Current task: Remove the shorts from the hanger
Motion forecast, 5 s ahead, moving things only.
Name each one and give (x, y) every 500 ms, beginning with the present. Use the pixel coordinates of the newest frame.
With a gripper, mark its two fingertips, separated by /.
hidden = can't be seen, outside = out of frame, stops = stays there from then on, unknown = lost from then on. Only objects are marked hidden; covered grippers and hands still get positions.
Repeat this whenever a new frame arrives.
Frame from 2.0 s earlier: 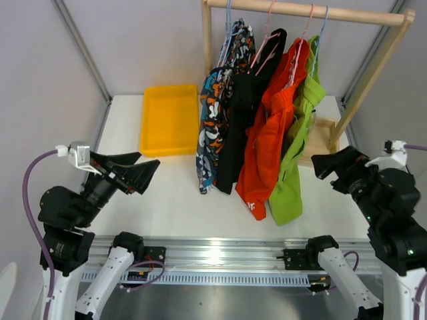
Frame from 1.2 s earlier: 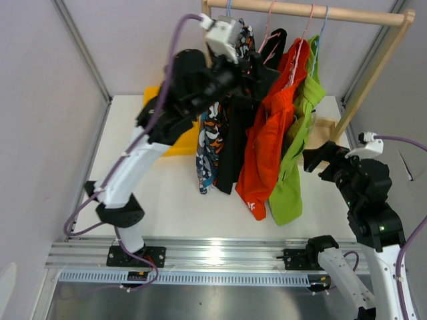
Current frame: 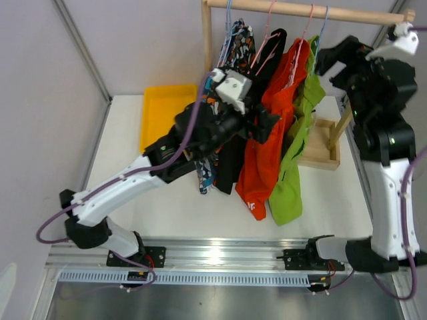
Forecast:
lime green shorts: (294, 137) (294, 137) (294, 137) (294, 137) (296, 135) (298, 131) (308, 121) (316, 128) (315, 133) (314, 139) (305, 146)
blue wire hanger: (316, 60) (316, 60) (316, 60) (317, 60) (321, 59) (322, 56) (339, 62) (355, 81) (352, 87) (348, 93) (339, 88)
robot's left gripper: (251, 99)/(279, 115) (220, 122)/(245, 137) (213, 127)/(239, 142) (212, 130)/(237, 144) (210, 133)/(235, 147) (213, 136)/(238, 150) (251, 154)/(271, 177) (293, 170)/(314, 198) (319, 166)/(334, 181) (313, 171)/(330, 188) (309, 184)/(309, 184)
robot's right gripper: (322, 51)/(350, 62) (302, 49)/(326, 59) (313, 52)/(340, 64) (307, 54)/(333, 66) (314, 60)/(314, 60) (310, 53)/(310, 53) (336, 59)/(336, 59) (341, 81)/(341, 81) (333, 92)/(333, 92) (340, 88)/(340, 89) (338, 86)/(338, 86)

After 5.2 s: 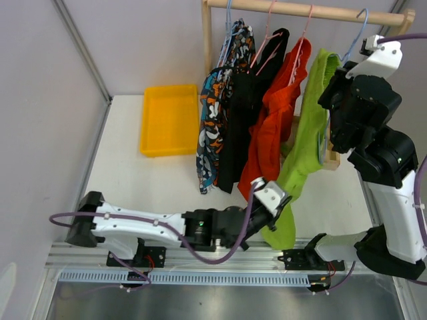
lime green shorts: (302, 148) (287, 158) (288, 163) (275, 184) (255, 211) (242, 221) (231, 218) (197, 200) (140, 158) (117, 126) (149, 110)
orange shorts: (274, 130) (270, 129) (272, 125) (273, 117) (272, 110) (272, 112) (275, 112) (275, 114) (273, 119) stops
blue wire hanger: (336, 87) (334, 104) (347, 125) (357, 108) (349, 85) (348, 59) (352, 54) (357, 64) (360, 70) (360, 69) (362, 67)
pink wire hanger: (266, 44) (266, 44) (266, 44) (267, 44) (267, 44) (268, 43) (271, 41) (272, 42) stops
blue wire hanger: (230, 39) (230, 39) (230, 39) (230, 39) (230, 39) (230, 38) (233, 37) (236, 36) stops
robot's left gripper: (291, 197)/(291, 197) (282, 197)/(282, 197) (300, 112)/(300, 112) (262, 175)/(262, 175) (234, 197)/(234, 197) (216, 194)/(216, 194) (200, 194)/(200, 194) (166, 158)/(166, 158) (118, 103)/(118, 103) (83, 52)/(83, 52) (128, 23)/(128, 23)
robot's right gripper: (337, 77)/(337, 77) (333, 85)/(333, 85) (341, 133)/(341, 133) (362, 104)/(362, 104) (352, 82)/(352, 82) (350, 48)/(350, 48) (353, 54)/(353, 54) (350, 60)/(376, 75) (361, 79)/(389, 96) (352, 86)/(381, 101) (328, 96)/(356, 107)

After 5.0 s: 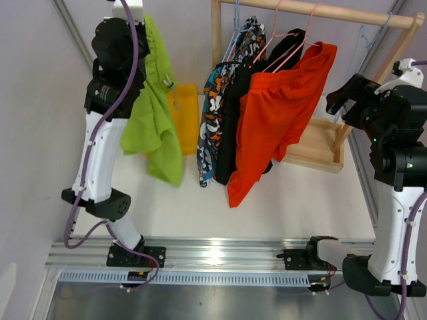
lime green shorts: (148, 110) (163, 113) (168, 119) stops
orange shorts: (273, 119) (273, 119) (273, 119) (273, 119) (273, 119) (281, 118) (302, 112) (303, 117) (296, 123) (298, 123) (302, 123)
pink wire hanger: (300, 47) (300, 47) (300, 47) (300, 47) (300, 47) (303, 45) (317, 41) (315, 44) (310, 51) (316, 55) (319, 64)
robot's left gripper: (129, 25)/(129, 25) (145, 35)/(150, 35) (149, 64)/(175, 64) (130, 96)/(160, 96) (141, 122)/(168, 123) (143, 125)/(169, 127) (190, 128)/(213, 143) (225, 135)/(245, 155) (272, 141)/(289, 165) (294, 144)/(294, 144) (283, 183)/(283, 183)
robot's right gripper: (330, 96)/(358, 107) (320, 104)/(349, 113) (307, 101)/(334, 108) (288, 66)/(311, 75) (280, 42)/(302, 53) (287, 57)/(287, 57) (299, 48)/(299, 48) (297, 59)/(297, 59) (292, 64)/(292, 64) (296, 67)/(296, 67) (305, 61)/(305, 61)

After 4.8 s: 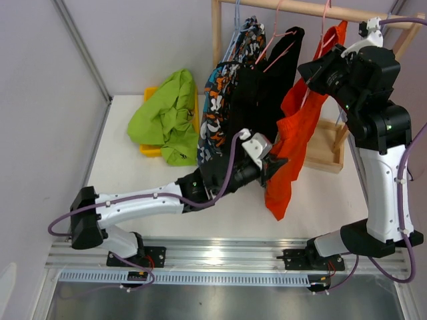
orange shorts: (300, 123) (306, 123) (295, 134) (275, 173) (260, 199) (222, 202) (156, 174) (102, 136) (153, 120) (162, 115) (162, 120)
pink wire hanger: (320, 57) (317, 74) (321, 80) (324, 69) (333, 58) (335, 63) (340, 63) (338, 65) (335, 68) (333, 65) (334, 59)
robot's left gripper: (287, 160)/(287, 160) (292, 182)/(292, 182) (295, 116)/(295, 116) (258, 187)/(258, 187) (225, 193)/(225, 193) (177, 168)/(177, 168) (109, 112)/(109, 112) (57, 50)/(57, 50) (102, 5)/(102, 5) (139, 38)/(157, 39) (140, 64)/(166, 64)
robot's right gripper: (302, 66)/(302, 66) (302, 63)/(302, 63) (296, 81)/(296, 81) (307, 60)/(307, 60) (319, 47)/(319, 47) (318, 61)/(319, 61) (321, 51)/(325, 71) (321, 67)/(329, 82) (310, 87)/(319, 101) (296, 95)/(308, 107) (280, 80)/(292, 89)

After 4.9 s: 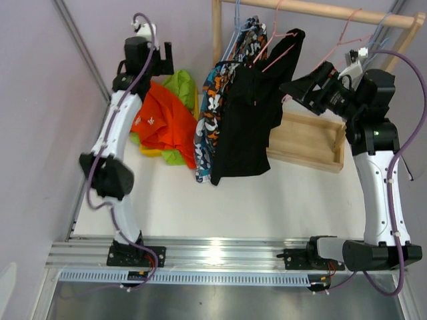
black shorts: (250, 113) (250, 113) (250, 113) (261, 112) (270, 109) (269, 112) (269, 117) (280, 120) (276, 137) (266, 153) (245, 178)
orange camouflage shorts: (228, 101) (228, 101) (228, 101) (228, 105) (230, 109) (231, 111) stops
blue wire hanger: (366, 63) (364, 62) (365, 61) (362, 61) (359, 56) stops
pink wire hanger: (275, 43) (275, 43) (271, 42) (269, 37) (276, 37) (279, 43) (283, 52) (294, 60) (284, 74) (288, 73) (289, 65)
blue wire hanger: (238, 36) (238, 36) (238, 36) (238, 36) (233, 40) (230, 42) stops
robot's left gripper: (146, 62)/(170, 62) (118, 90)/(147, 88) (124, 112)/(152, 111) (131, 114)/(157, 116) (162, 120)/(185, 129) (201, 136)/(216, 156) (250, 155)/(262, 179) (260, 156)/(260, 156) (249, 181)/(249, 181) (271, 124)/(271, 124) (245, 180)/(245, 180)
robot's right gripper: (282, 86)/(294, 96) (262, 48)/(276, 59) (243, 44)/(256, 51) (255, 52)/(255, 52) (267, 43)/(267, 43) (260, 63)/(260, 63) (265, 72)/(265, 72) (275, 70)/(275, 70) (279, 63)/(279, 63) (277, 76)/(277, 76) (276, 57)/(276, 57)

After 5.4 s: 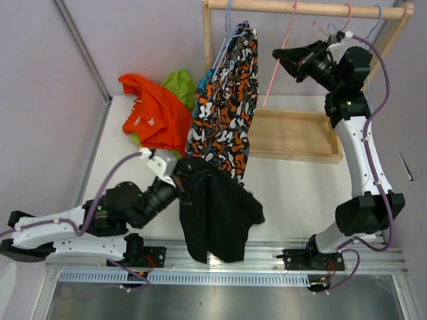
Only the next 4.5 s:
black shorts: (216, 210) (149, 166) (148, 135) (155, 117) (158, 111) stops
orange camouflage shorts: (228, 116) (228, 118) (228, 119) (228, 119) (228, 119) (228, 119) (228, 119) (229, 118) (243, 112) (248, 110)
pink wire hanger: (281, 53) (285, 53) (287, 53) (293, 53) (295, 53) (292, 53) (289, 52) (287, 52) (290, 55) (290, 57)
blue wire hanger: (230, 42) (230, 42) (230, 42) (230, 42) (230, 42) (230, 42) (229, 42) (234, 43) (245, 38) (245, 37)
robot's left gripper: (207, 169)/(207, 169) (139, 123)/(139, 123) (130, 71)/(130, 71) (140, 21)/(140, 21) (158, 80)/(180, 82) (140, 106)/(167, 109) (148, 132)/(174, 135) (149, 133)/(174, 136) (171, 119)/(197, 129) (191, 114)/(216, 128)
robot's right gripper: (274, 53)/(274, 53) (282, 47)/(282, 47) (286, 56)/(285, 76) (284, 92)/(288, 108) (255, 88)/(262, 98) (229, 55)/(236, 64) (215, 57)/(216, 58) (218, 59)/(219, 60) (236, 53)/(236, 54) (236, 44)/(236, 45)

